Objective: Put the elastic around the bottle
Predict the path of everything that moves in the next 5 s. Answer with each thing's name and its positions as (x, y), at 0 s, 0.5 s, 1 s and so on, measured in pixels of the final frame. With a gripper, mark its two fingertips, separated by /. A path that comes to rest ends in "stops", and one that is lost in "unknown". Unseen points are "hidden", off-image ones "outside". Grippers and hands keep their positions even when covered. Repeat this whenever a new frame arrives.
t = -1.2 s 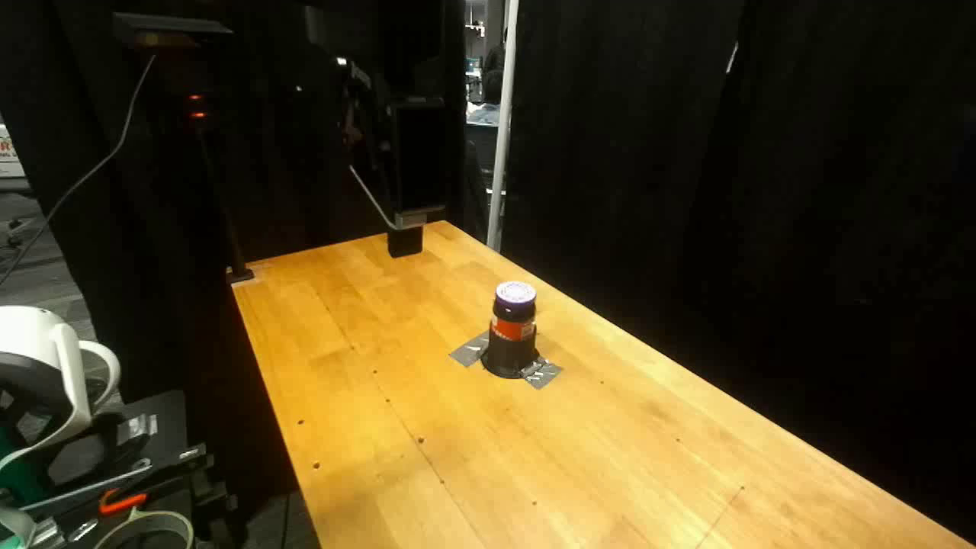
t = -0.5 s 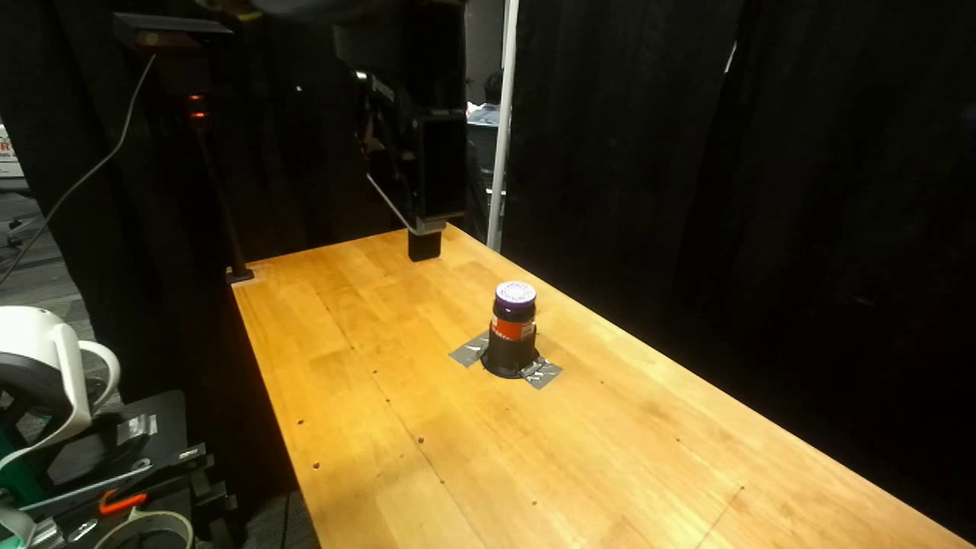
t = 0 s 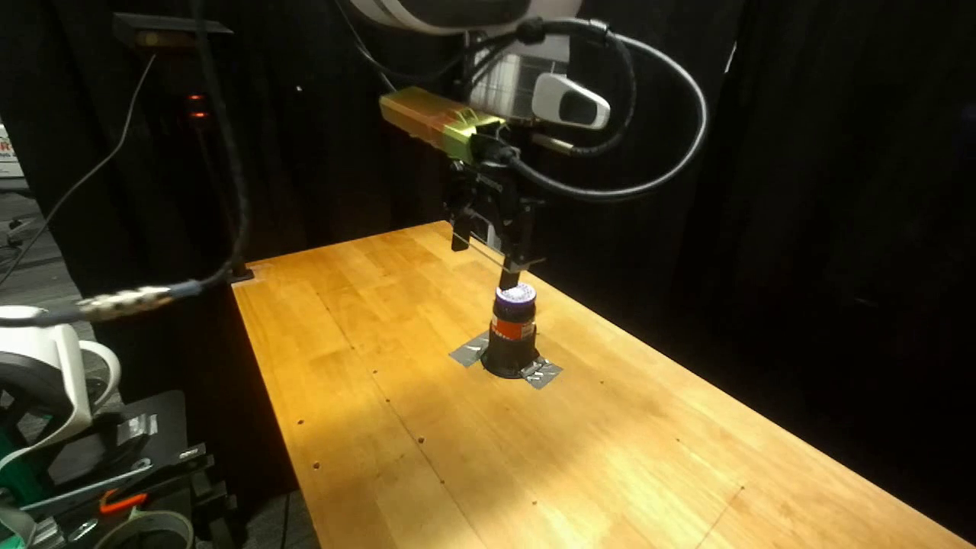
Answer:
thin pale elastic band: (488, 247) (523, 261) (534, 275) (534, 284) (528, 288) (513, 296) (503, 305) (509, 313) (511, 317) stops
gripper: (507, 288)/(461, 252) (539, 295)/(497, 267) (556, 309)/(516, 282) (551, 312)/(512, 284) (544, 317)/(506, 291) (533, 321)/(491, 300) (519, 332)/(475, 310) (527, 337)/(489, 321) (507, 334)/(495, 329) (501, 339)/(493, 336) (510, 328)/(501, 325)

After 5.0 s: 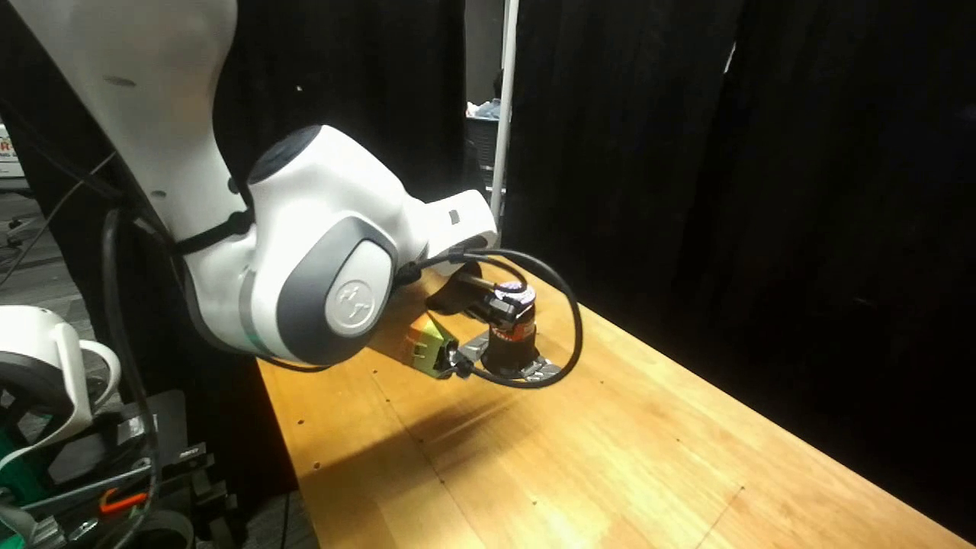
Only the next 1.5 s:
gripper: (510, 328)/(501, 325) (470, 322)/(464, 321) (484, 299)/(477, 298) (507, 343)/(477, 333)

